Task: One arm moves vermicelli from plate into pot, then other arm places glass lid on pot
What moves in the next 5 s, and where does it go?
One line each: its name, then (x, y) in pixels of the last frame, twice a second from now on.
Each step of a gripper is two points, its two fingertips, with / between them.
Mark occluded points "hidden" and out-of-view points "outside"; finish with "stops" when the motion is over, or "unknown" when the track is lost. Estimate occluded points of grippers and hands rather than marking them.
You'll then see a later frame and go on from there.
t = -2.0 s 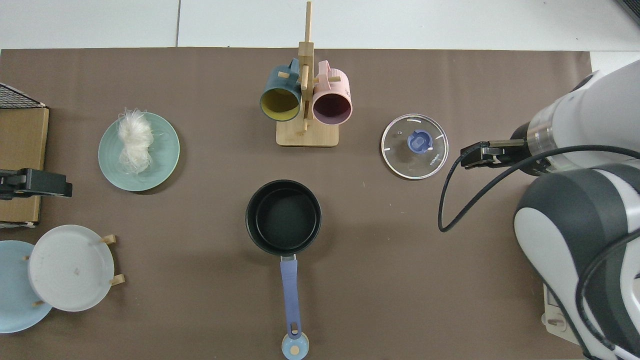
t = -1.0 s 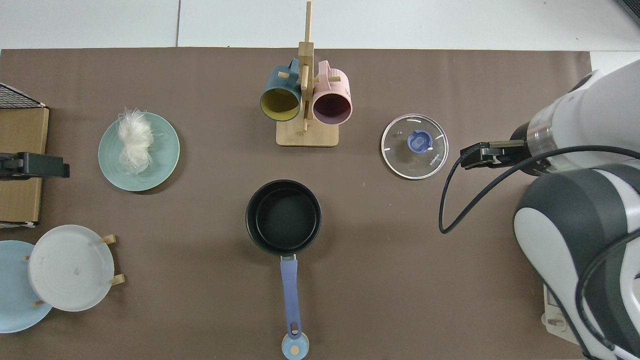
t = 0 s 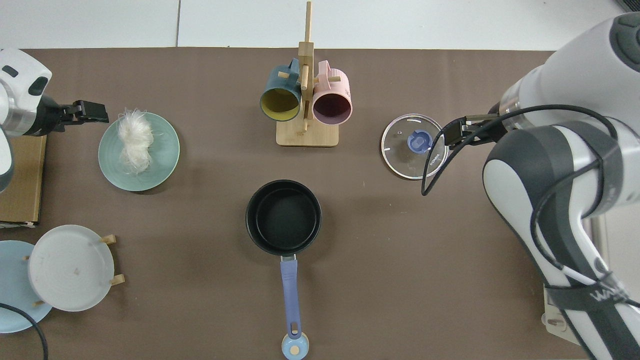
white vermicelli bundle: (135, 142) (135, 142) (135, 142) (137, 141) (135, 132) (184, 169) (252, 218) (279, 225) (288, 222) stops
glass lid with blue knob: (414, 146) (414, 146) (414, 146) (414, 146) (414, 146) (414, 146) (415, 146) (425, 145) (438, 160) (444, 173) (445, 180)
robot's left gripper: (105, 118)/(64, 126) (138, 122)/(101, 130) (152, 135)/(118, 141) (152, 141)/(135, 144) (148, 127)/(132, 131) (201, 162)/(182, 169) (267, 210)/(249, 215) (290, 214)/(272, 219) (297, 213)/(282, 217) (298, 218)/(279, 223) (288, 196)/(249, 208)
robot's right gripper: (500, 143)/(454, 144) (457, 121)/(418, 124) (438, 123)/(403, 126) (434, 135)/(400, 139) (435, 139)/(403, 144) (431, 141)/(407, 145) (432, 140)/(408, 144) (445, 138)/(418, 142) (462, 155)/(432, 159) (467, 167)/(437, 172) (469, 173)/(439, 178)

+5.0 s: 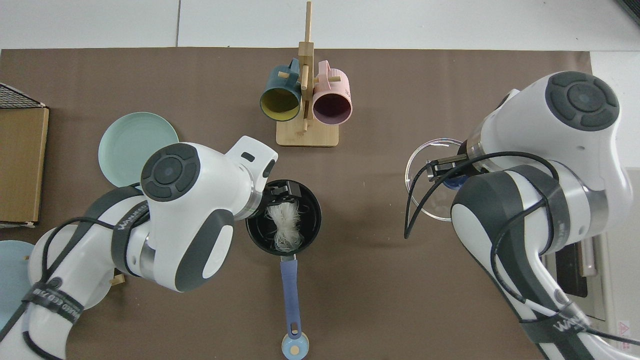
glass lid with blue knob: (446, 180) (400, 193) (351, 208) hidden (286, 217) hidden hidden hidden hidden hidden hidden
robot's left gripper: (289, 197)/(250, 208) (173, 185)/(125, 196) (85, 186)/(33, 191) stops
robot's right gripper: (469, 173)/(439, 178) (419, 187)/(389, 193) (348, 213)/(319, 216) (315, 218)/(287, 219) (301, 222)/(273, 223) (298, 221)/(270, 221) (300, 219)/(272, 219) (299, 219)/(271, 220) (297, 220)/(269, 221) (297, 215)/(269, 216) (297, 214)/(270, 215)

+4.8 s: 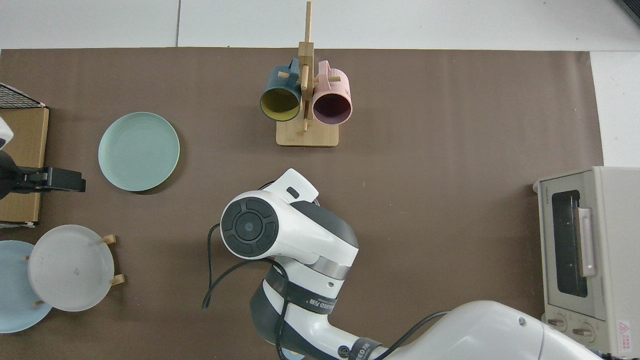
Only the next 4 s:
robot's right gripper: (297, 214)/(270, 215) (304, 214)/(265, 215) (303, 217)/(263, 219) (324, 214)/(277, 214) (405, 177)/(351, 177) (464, 151)/(414, 146) (515, 152)/(465, 150) (532, 169)/(480, 167) (545, 173)/(495, 173)

